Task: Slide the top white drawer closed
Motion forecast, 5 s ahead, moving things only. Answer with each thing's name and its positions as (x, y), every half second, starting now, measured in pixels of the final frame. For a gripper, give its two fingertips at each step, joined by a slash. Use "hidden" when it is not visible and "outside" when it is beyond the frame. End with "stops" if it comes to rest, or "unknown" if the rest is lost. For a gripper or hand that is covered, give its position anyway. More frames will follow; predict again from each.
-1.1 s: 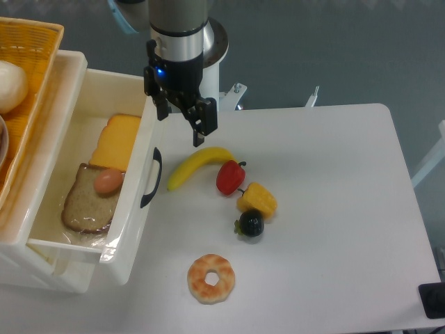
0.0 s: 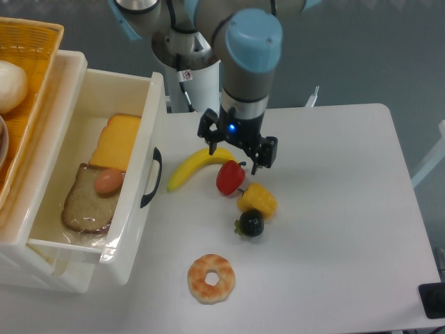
white drawer with black handle: (97, 170) (97, 170) (97, 170) (97, 170) (97, 170) (97, 170) (97, 170) (93, 169) (84, 167) (73, 165) (62, 164)
brown bread slice: (90, 199) (90, 199) (90, 199) (90, 199) (90, 199) (90, 199) (90, 199) (87, 198) (78, 196) (68, 195) (56, 193)
orange-yellow toast slice: (117, 143) (117, 143) (117, 143) (117, 143) (117, 143) (117, 143) (116, 143) (113, 142) (105, 141) (93, 139) (82, 138)
brown egg: (108, 181) (108, 181) (108, 181) (108, 181) (108, 181) (108, 181) (108, 181) (104, 180) (95, 178) (83, 176) (71, 174)
gripper: (252, 169)/(214, 150) (257, 182)/(218, 168) (244, 196)/(206, 188) (230, 205)/(193, 196) (218, 206)/(181, 195) (213, 204)/(176, 193) (209, 203)/(172, 191) (204, 200)/(167, 188) (196, 196)/(159, 182) (185, 196)/(147, 181) (170, 196)/(132, 178)

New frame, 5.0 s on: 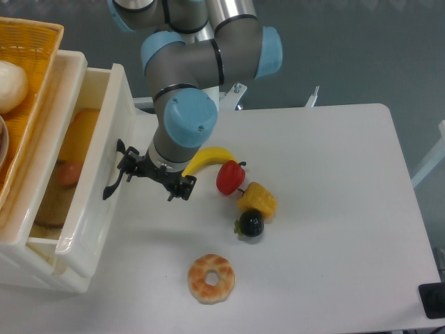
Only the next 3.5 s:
white drawer with black handle: (62, 164) (51, 164) (44, 163) (39, 162) stops
brown bread slice: (56, 193) (44, 193) (38, 193) hidden hidden hidden hidden hidden
orange-yellow toast slice: (82, 138) (71, 138) (65, 137) hidden hidden hidden hidden hidden
gripper: (170, 196)/(132, 178) (157, 197)/(119, 178) (150, 196)/(112, 177) (143, 196)/(106, 176) (140, 196)/(103, 175) (148, 197)/(111, 177) (191, 201)/(155, 178) (227, 180)/(199, 150)

